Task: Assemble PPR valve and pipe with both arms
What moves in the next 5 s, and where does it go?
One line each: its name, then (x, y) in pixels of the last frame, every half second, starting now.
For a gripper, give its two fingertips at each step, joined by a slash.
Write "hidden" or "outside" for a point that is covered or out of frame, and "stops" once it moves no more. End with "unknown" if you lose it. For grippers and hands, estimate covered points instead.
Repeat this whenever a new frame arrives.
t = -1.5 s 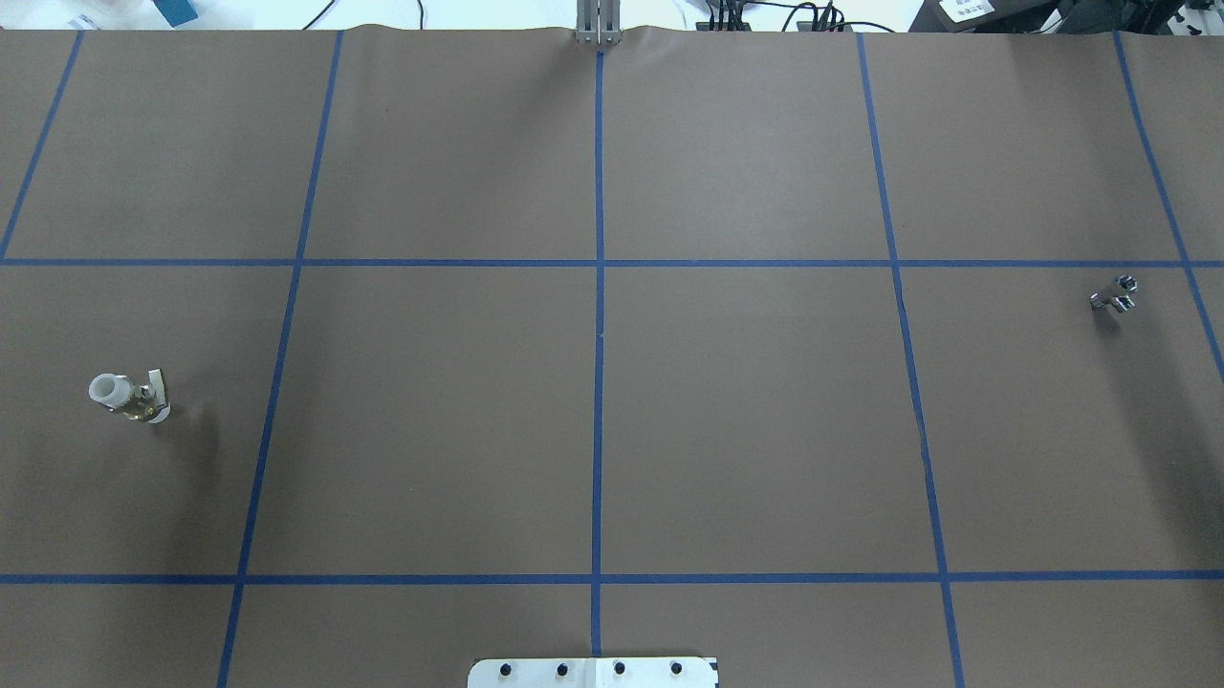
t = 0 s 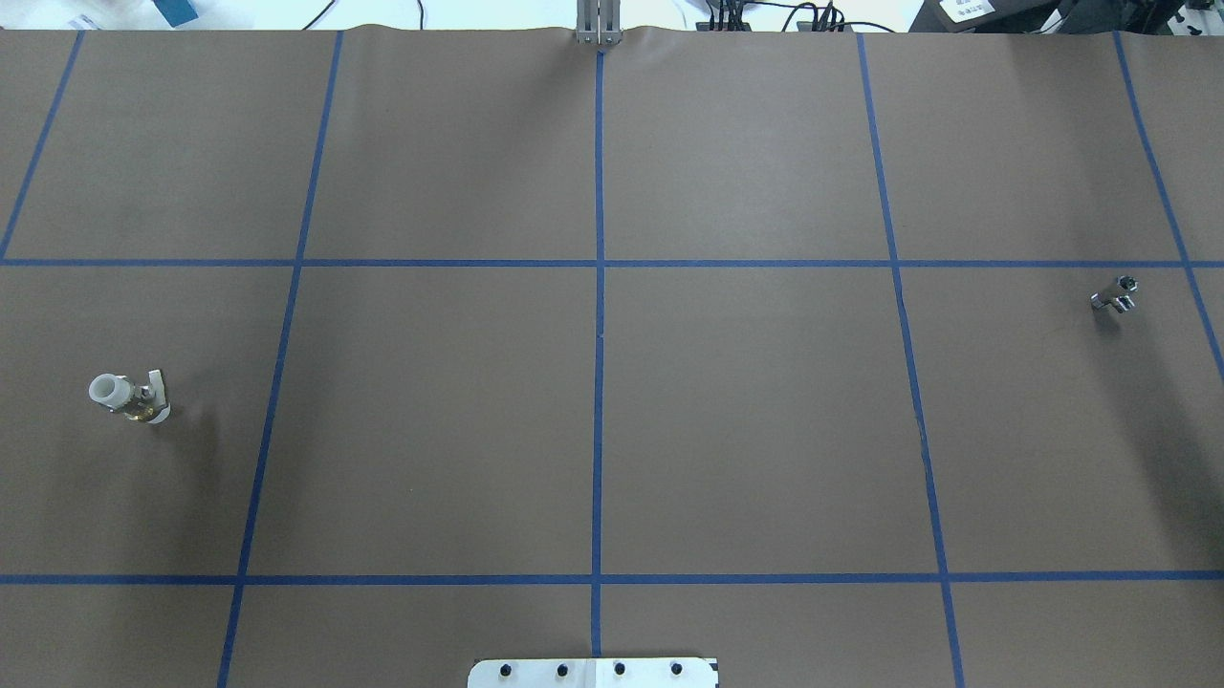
white and brass PPR valve: (132, 398) (132, 398) (132, 398) (132, 398) (132, 398) (132, 398) (132, 398) (132, 398) (133, 397) (137, 394) (186, 370)
robot's left gripper: outside outside (25, 262)/(103, 269) (65, 335)/(142, 341) (82, 367)/(156, 375) (93, 374)/(153, 381) (98, 379)/(152, 386) (90, 391)/(142, 397) (98, 400)/(145, 405) (106, 401)/(142, 405) (132, 380)/(170, 384)
robot's right gripper: outside (1208, 262)/outside (1199, 262)/outside (1185, 260)/outside (1181, 266)/outside stops

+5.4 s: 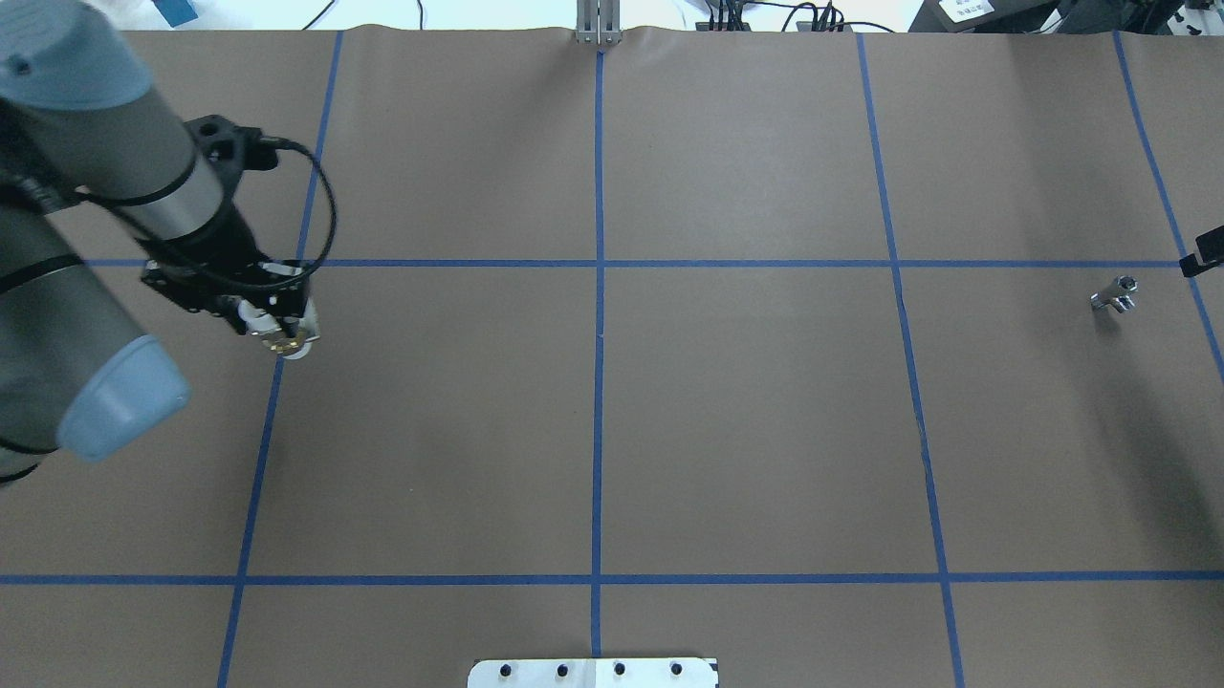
white and brass PPR valve: (279, 327) (492, 267) (553, 274) (600, 287) (610, 306) (612, 313) stops
robot's left gripper: (247, 327)/(290, 329) (482, 260)/(524, 260) (547, 256)/(584, 257) (573, 293)/(610, 294) (585, 313)/(621, 315) (587, 314)/(622, 316) (578, 315)/(626, 318) (566, 310)/(637, 314) (553, 263)/(627, 266) (475, 212)/(553, 217) (437, 199)/(515, 205)
robot's right gripper: (1184, 270)/outside (1184, 272)/outside (1184, 273)/outside (1184, 274)/outside (1186, 274)/outside (1186, 275)/outside (1187, 276)/outside (1187, 277)/outside (1195, 277)/outside (1190, 266)/outside (1131, 271)/(1187, 245)

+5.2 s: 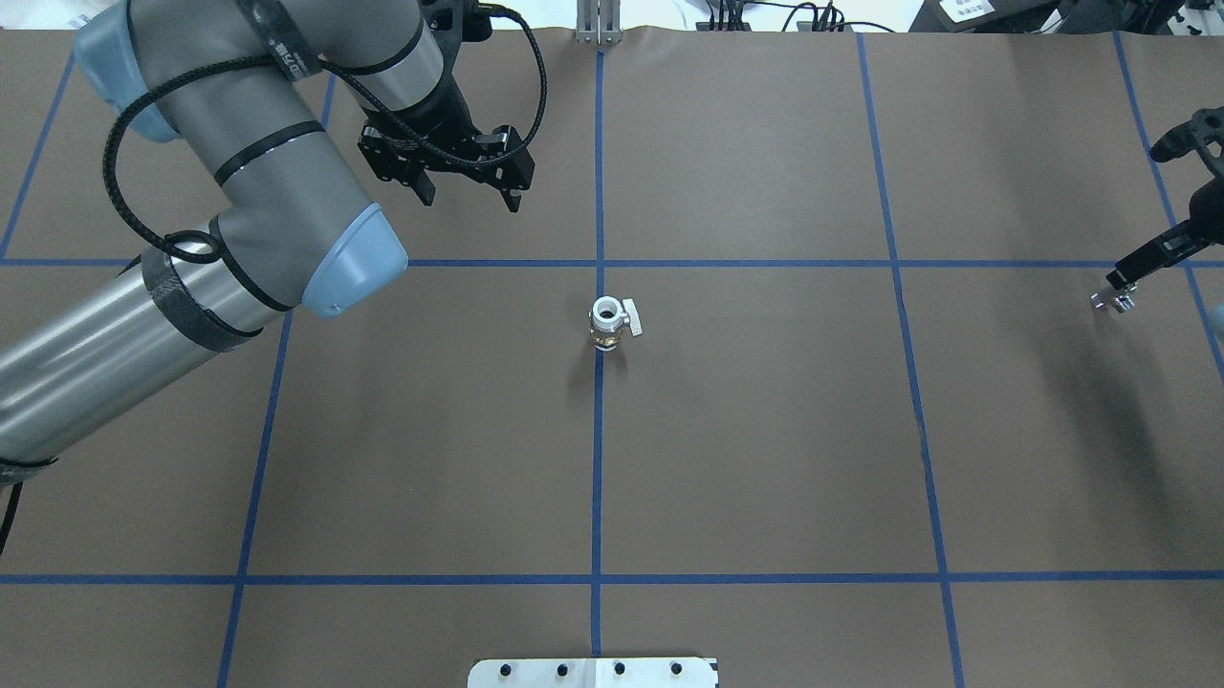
small chrome pipe fitting: (1115, 296) (1115, 296) (1115, 296) (1115, 296) (1115, 296) (1115, 294) (1114, 288) (1109, 232) (1103, 176) (1037, 140) (842, 147)
robot's left gripper: (434, 198)/(512, 204) (428, 204)/(505, 210) (428, 206)/(505, 212) (429, 206)/(506, 213) (430, 207)/(507, 214) (430, 208)/(507, 214) (432, 212)/(508, 218) (432, 214)/(508, 220) (410, 212)/(485, 223) (250, 177)/(320, 197) (149, 192)/(218, 213)
robot's right gripper: (1112, 283)/(1166, 256) (1095, 303)/(1144, 273) (1100, 311)/(1145, 279) (1100, 310)/(1137, 281) (1103, 307)/(1128, 288) (1106, 308)/(1128, 291) (1107, 308)/(1126, 294) (1116, 288)/(1129, 279) (1120, 206)/(1135, 199) (998, 143)/(1020, 141) (818, 163)/(842, 168)

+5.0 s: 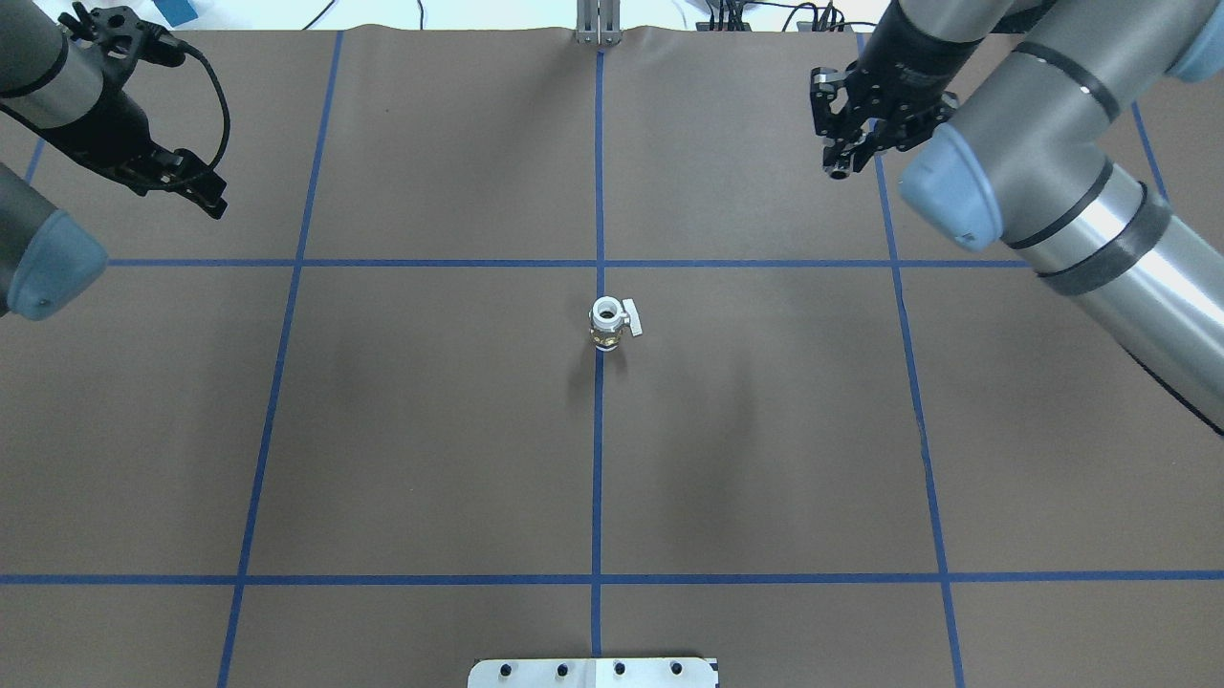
small chrome pipe fitting: (855, 145) (710, 168) (625, 183) hidden hidden hidden hidden hidden hidden (600, 294) (600, 294)
robot's left gripper: (152, 189)/(222, 210) (130, 207)/(199, 228) stops
robot's right gripper: (832, 160)/(856, 164) (691, 187)/(714, 193) (604, 211)/(627, 217) (588, 249)/(611, 254) (587, 266)/(610, 271) (589, 286)/(611, 291) (590, 294)/(612, 299) (590, 302)/(612, 306) stops

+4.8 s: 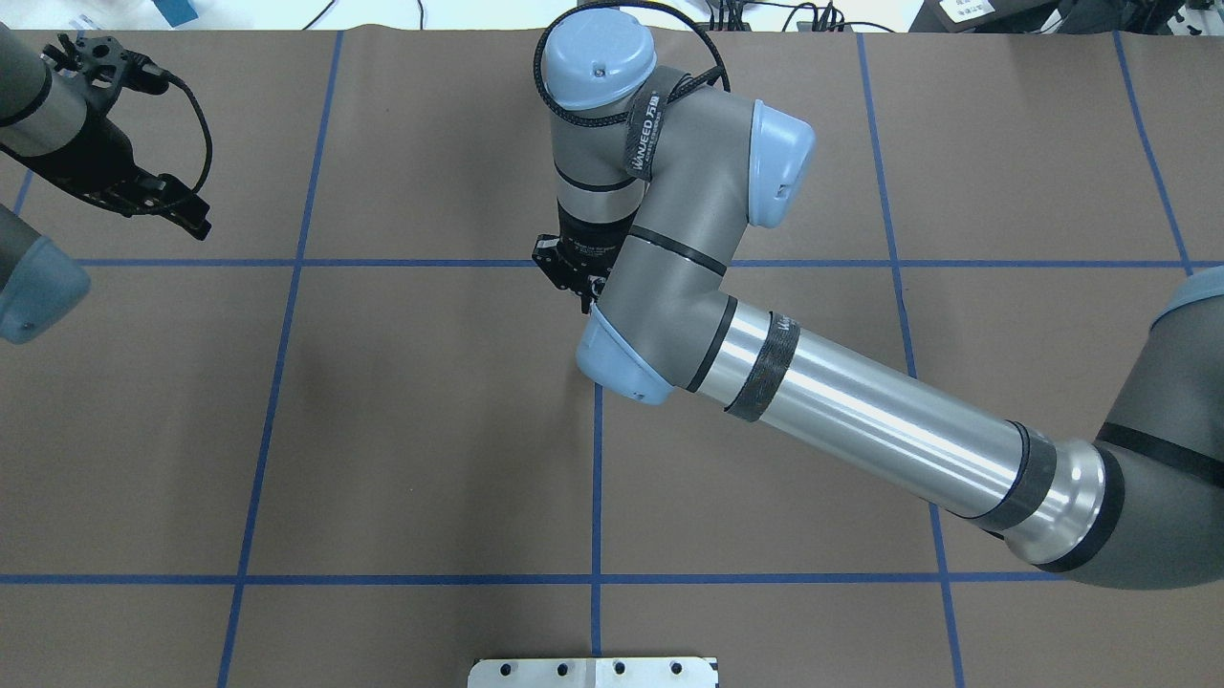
robot's left gripper: (136, 212)/(203, 233) (136, 212)/(203, 233) (135, 212)/(203, 233) (134, 213)/(202, 234) (133, 213)/(201, 234) (133, 213)/(201, 234) (134, 213)/(202, 234) (134, 212)/(202, 233) (89, 193)/(160, 214) outside outside
robot's right gripper: (588, 309)/(610, 313) (589, 310)/(611, 314) (594, 312)/(615, 315) (593, 312)/(615, 316) (593, 312)/(614, 316) (592, 313)/(620, 318) (575, 306)/(635, 316) (558, 280)/(636, 296) (672, 217)/(761, 237) (991, 178)/(1081, 167) outside

